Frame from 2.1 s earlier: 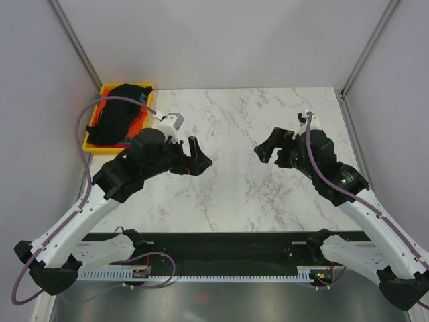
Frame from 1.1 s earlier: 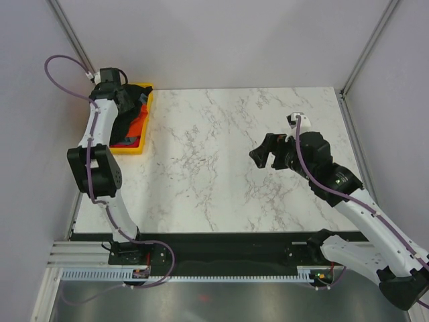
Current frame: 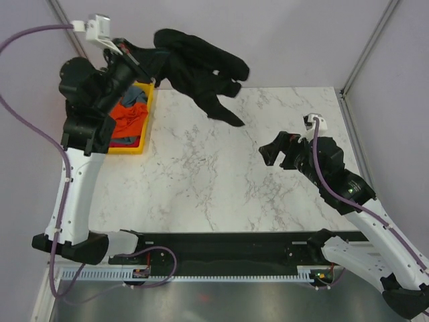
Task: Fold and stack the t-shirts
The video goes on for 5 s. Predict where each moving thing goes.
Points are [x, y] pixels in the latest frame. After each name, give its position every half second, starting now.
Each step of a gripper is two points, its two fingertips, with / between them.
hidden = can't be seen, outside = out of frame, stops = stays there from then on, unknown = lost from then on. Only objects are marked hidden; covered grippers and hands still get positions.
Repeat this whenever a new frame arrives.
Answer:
black t-shirt: [200, 69] [232, 150] [243, 178] stops
robot's left gripper: [171, 51]/[171, 51] [197, 176]/[207, 173] [181, 169]/[194, 164] [184, 174]/[193, 168] [194, 176]/[199, 170] [191, 155]/[191, 155] [186, 157]/[186, 157] [188, 160]/[188, 160] [190, 163]/[190, 163] [190, 165]/[190, 165] [189, 167]/[189, 167]
robot's right gripper: [260, 148]/[281, 149] [275, 173]/[296, 181] [276, 183]/[292, 193] [276, 182]/[291, 191] [275, 181]/[290, 189] [286, 167]/[300, 178] [276, 146]/[285, 154] [279, 173]/[287, 180] [276, 188]/[282, 194] [280, 187]/[280, 187] [283, 182]/[283, 183]

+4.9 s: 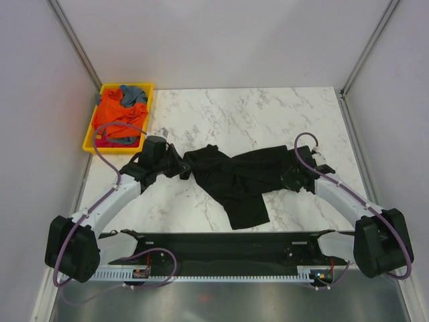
black t-shirt: [243, 178] [243, 178] [241, 176] [240, 173] [249, 151] [246, 168] [239, 133] [238, 105] [248, 168] [243, 200] [249, 187]
robot's left gripper: [189, 166]/[189, 166] [189, 168]/[189, 168] [190, 168]/[190, 168] [187, 147]/[187, 147] [159, 120]/[159, 120] [171, 116]/[171, 116] [169, 59]/[169, 59] [153, 92]/[153, 92] [142, 117]/[142, 117] [197, 123]/[197, 123] [200, 95]/[209, 96]
robot's right gripper: [283, 182]/[283, 182] [281, 182]/[284, 184] [280, 183]/[282, 185] [289, 159]/[289, 159] [341, 128]/[341, 128] [332, 114]/[332, 114] [322, 57]/[322, 57] [364, 83]/[364, 83] [396, 112]/[396, 112] [320, 142]/[320, 142] [315, 128]/[315, 128]

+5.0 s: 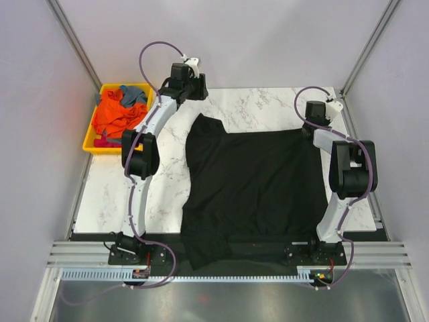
black t-shirt: [249, 186] [253, 180] [254, 179] [257, 174] [257, 165] stops
robot's left gripper: [199, 93]/[208, 94] [196, 117]/[203, 117] [194, 115]/[201, 115] [202, 111]/[202, 111] [199, 90]/[206, 89] [185, 122]/[192, 120] [197, 193]/[205, 193] [184, 153]/[191, 149] [195, 131]/[201, 128] [200, 128]/[200, 128] [224, 125]/[224, 125]
robot's right gripper: [316, 126]/[316, 126] [314, 121]/[314, 121] [313, 120]/[313, 120] [315, 118]/[315, 118] [317, 110]/[317, 110] [322, 106]/[328, 112] [317, 153]/[324, 161] [280, 161]/[288, 165] [240, 192]/[249, 191] [244, 184]/[252, 184] [249, 179]/[257, 178]

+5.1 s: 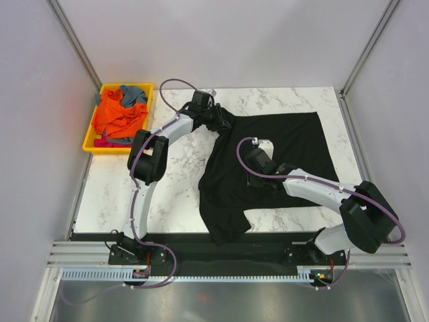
black t-shirt: [259, 166] [259, 166] [259, 166] [259, 166] [252, 165] [246, 165] [245, 165] [244, 165] [243, 164] [242, 164] [245, 158]
robot's left gripper: [228, 128]/[231, 127] [199, 138]/[205, 136] [207, 156]/[211, 154] [211, 156]/[211, 156] [193, 150]/[193, 150] [179, 150]/[184, 149] [186, 146]/[191, 145] [183, 146]/[188, 145] [177, 146]/[183, 145] [169, 143]/[175, 142] [174, 133]/[180, 133]
robot's right gripper: [249, 179]/[257, 179] [248, 179]/[255, 180] [248, 179]/[255, 179] [248, 178]/[255, 178] [249, 175]/[256, 176] [253, 174]/[261, 175] [255, 172]/[263, 173] [256, 171]/[265, 172] [269, 166]/[277, 169] [280, 151]/[286, 154] [289, 145]/[294, 148]

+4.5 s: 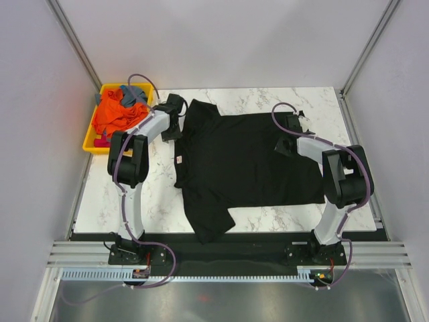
black t-shirt: [242, 164] [245, 158] [247, 155] stops
robot's left gripper: [169, 142]/[175, 141] [175, 133]/[180, 132] [174, 131]/[180, 131] [176, 173]/[181, 172] [173, 173]/[178, 171] [176, 172]/[183, 170] [190, 217]/[197, 215] [199, 225]/[202, 224] [199, 215]/[199, 215] [201, 211]/[201, 211] [205, 207]/[205, 207]
robot's right gripper: [281, 151]/[287, 154] [289, 145]/[295, 148] [291, 142]/[297, 146] [291, 154]/[298, 159] [294, 169]/[300, 173] [295, 168]/[302, 171] [296, 162]/[303, 166] [296, 163]/[303, 167] [318, 169]/[324, 175] [321, 183]/[326, 190] [316, 191]/[321, 198]

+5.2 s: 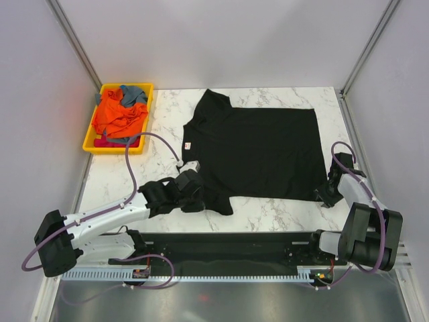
black t-shirt: [247, 154] [247, 154] [248, 152] [250, 142] [262, 142] [247, 155] [245, 108] [240, 79] [246, 147] [259, 171] [258, 144]
robot's left gripper: [205, 206]/[205, 206] [205, 205]/[205, 205] [203, 200]/[203, 200] [198, 178]/[198, 178] [167, 112]/[167, 112] [158, 77]/[158, 77] [159, 46]/[159, 46] [163, 86]/[163, 86] [181, 178]/[181, 178] [184, 175]/[184, 175] [184, 113]/[184, 113]
robot's right gripper: [317, 199]/[322, 205] [323, 194]/[327, 200] [327, 197]/[327, 197] [342, 167]/[342, 167] [380, 107]/[380, 107] [351, 94]/[351, 94] [331, 42]/[331, 42] [338, 94]/[338, 94] [331, 174]/[331, 174] [333, 180]/[333, 180] [337, 128]/[337, 128]

